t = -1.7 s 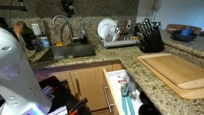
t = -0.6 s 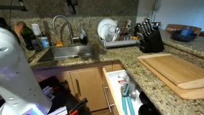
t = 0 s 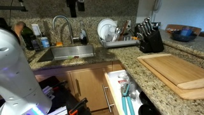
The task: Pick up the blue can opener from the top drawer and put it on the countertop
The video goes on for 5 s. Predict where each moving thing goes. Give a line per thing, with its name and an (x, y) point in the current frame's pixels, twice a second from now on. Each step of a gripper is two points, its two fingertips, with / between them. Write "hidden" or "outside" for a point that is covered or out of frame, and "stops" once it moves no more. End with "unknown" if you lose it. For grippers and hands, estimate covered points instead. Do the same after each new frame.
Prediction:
gripper: (83, 10)/(75, 16) (104, 35)/(92, 37) (111, 52)/(91, 47) (116, 70)/(94, 61) (116, 81)/(90, 68) (135, 87)/(112, 82) (140, 89)/(119, 84) (140, 91)/(120, 86) (137, 91)/(119, 87) (137, 89)/(121, 86) (138, 92)/(123, 87)

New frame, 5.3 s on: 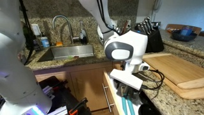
gripper: (133, 95)/(119, 88) (133, 94)/(119, 88) (136, 98)/(123, 91) (129, 96)/(117, 88) (134, 96)/(121, 89) (134, 96)/(122, 89) (136, 98)/(123, 91) (135, 103)/(122, 94) (133, 102)/(122, 94) (131, 99)/(127, 96) (130, 98)/(129, 98)

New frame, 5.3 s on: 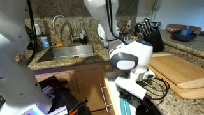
gripper: (130, 99)/(128, 98) (130, 97)/(122, 92) (128, 98)/(116, 89) (122, 84)/(112, 76) (130, 91)/(119, 84) (132, 90)/(121, 83) (136, 84)/(125, 79) (135, 87)/(127, 79) (132, 90)/(126, 81) (126, 95)/(122, 85) (125, 90)/(123, 81)

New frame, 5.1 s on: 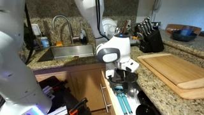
blue can opener: (122, 100) (122, 100) (122, 100) (123, 100) (124, 100) (126, 99) (126, 93) (127, 81) (129, 70) (131, 61) (131, 58)
gripper: (125, 90)/(123, 81) (124, 96)/(124, 85) (124, 95)/(123, 85) (123, 94)/(123, 84) (124, 92)/(124, 87) (125, 91)/(124, 87) (124, 84)/(123, 81) (125, 74)/(123, 72) (127, 62)/(125, 60) (128, 54)/(126, 53) (127, 50)/(125, 49)

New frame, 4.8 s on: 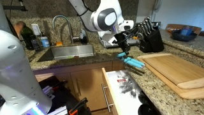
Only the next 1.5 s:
blue can opener: (131, 61) (132, 54) (133, 56) (134, 59)
gripper: (128, 54)/(125, 53) (129, 47)/(127, 46) (132, 51)/(130, 50) (134, 52)/(133, 51)

